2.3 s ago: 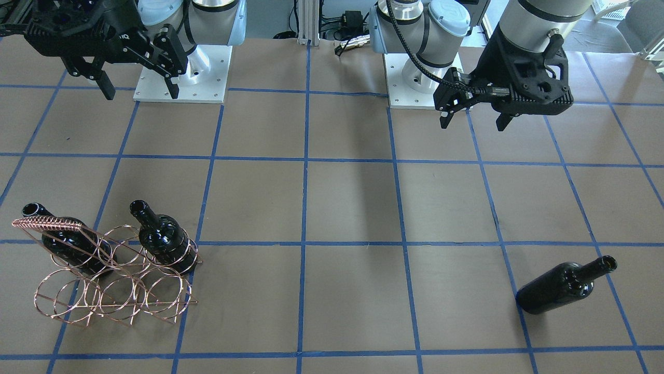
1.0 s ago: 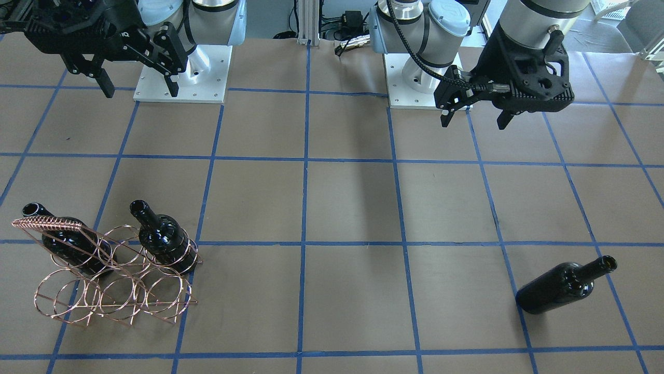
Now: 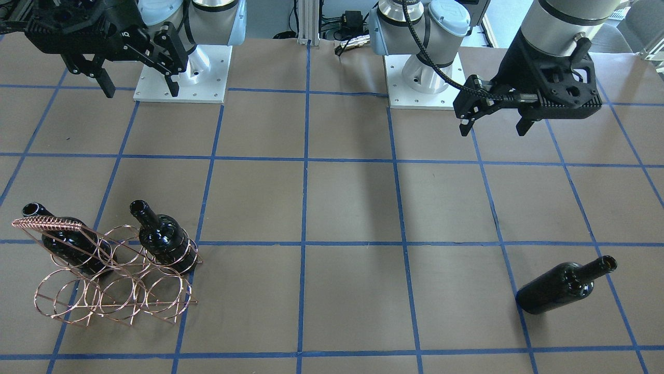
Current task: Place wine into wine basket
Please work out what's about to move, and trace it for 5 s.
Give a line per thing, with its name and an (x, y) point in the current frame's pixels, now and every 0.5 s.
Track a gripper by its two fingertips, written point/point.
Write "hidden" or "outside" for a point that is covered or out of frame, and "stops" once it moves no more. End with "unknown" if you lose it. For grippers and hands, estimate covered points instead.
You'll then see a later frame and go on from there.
dark wine bottle: (562, 286) (562, 286) (562, 286) (562, 286) (562, 286) (562, 286) (562, 286) (562, 286) (551, 285) (540, 284) (472, 260)
robot's left gripper: (517, 133)/(465, 133) (562, 161)/(510, 164) (620, 210)/(571, 214) (627, 259)/(580, 264) (617, 270)/(574, 276) (611, 273)/(579, 278) (609, 273)/(577, 278) (596, 272)/(578, 275) (594, 271)/(580, 273) (586, 266)/(570, 268) (491, 245)/(474, 247)

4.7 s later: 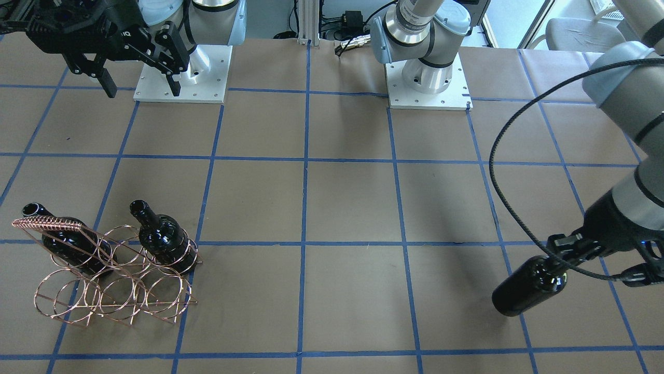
dark wine bottle: (536, 284) (443, 249) (373, 221) (357, 205) (340, 190) (331, 180) (330, 178) stops
robot's left gripper: (566, 263)/(550, 266) (455, 232)/(439, 234) (381, 194)/(365, 194) (354, 171)/(339, 170) (343, 162)/(328, 161) (339, 161)/(324, 160) (340, 160)/(325, 159) (339, 161)/(324, 160) (341, 160)/(318, 159) (359, 158)/(312, 154) (415, 168)/(366, 170)

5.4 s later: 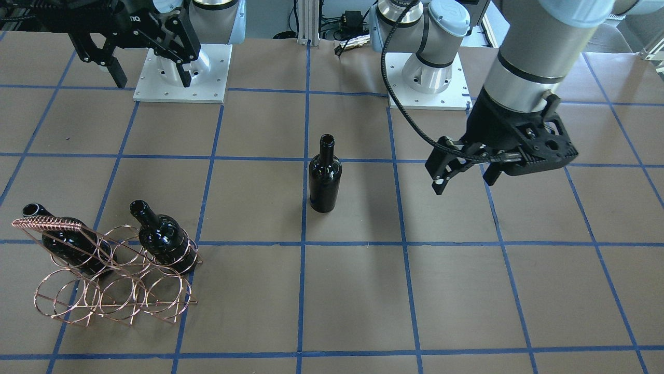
dark wine bottle: (325, 178) (325, 178) (325, 178) (325, 178) (325, 178) (325, 178) (320, 178) (302, 176) (242, 171) (174, 171) (138, 182)
robot's left gripper: (483, 181)/(436, 189) (527, 172)/(482, 183) (525, 149)/(481, 160) (521, 140)/(478, 152) (526, 149)/(482, 162) (528, 155)/(485, 167) (524, 158)/(481, 171) (526, 160)/(482, 172) (523, 154)/(478, 164) (521, 151)/(474, 160) (505, 146)/(452, 150)
robot's right gripper: (187, 89)/(127, 90) (263, 108)/(207, 103) (320, 121)/(269, 115) (343, 145)/(297, 139) (344, 159)/(302, 152) (337, 157)/(310, 153) (333, 156)/(319, 154) (314, 152)/(299, 150) (245, 145)/(227, 144) (173, 141)/(153, 140) (103, 144)/(82, 144)

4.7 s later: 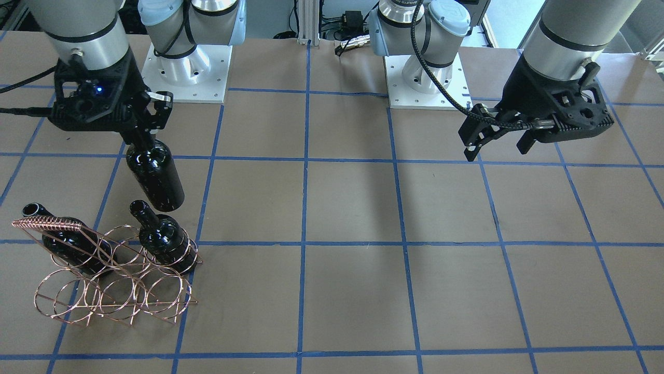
dark wine bottle: (154, 170) (131, 187) (109, 204) (93, 219) (102, 227) (112, 236) stops
robot's left gripper: (518, 151)/(469, 158) (499, 145)/(446, 147) (484, 135)/(432, 134) (481, 126)/(430, 125) stops
robot's right gripper: (150, 141)/(130, 141) (89, 147)/(68, 147) (69, 180)/(46, 180) (75, 192)/(53, 193) (83, 202)/(62, 203) (95, 217)/(75, 218) (98, 219)/(77, 220) (101, 192)/(40, 196) (123, 123)/(57, 125) (198, 110)/(138, 112) (199, 113)/(141, 113)

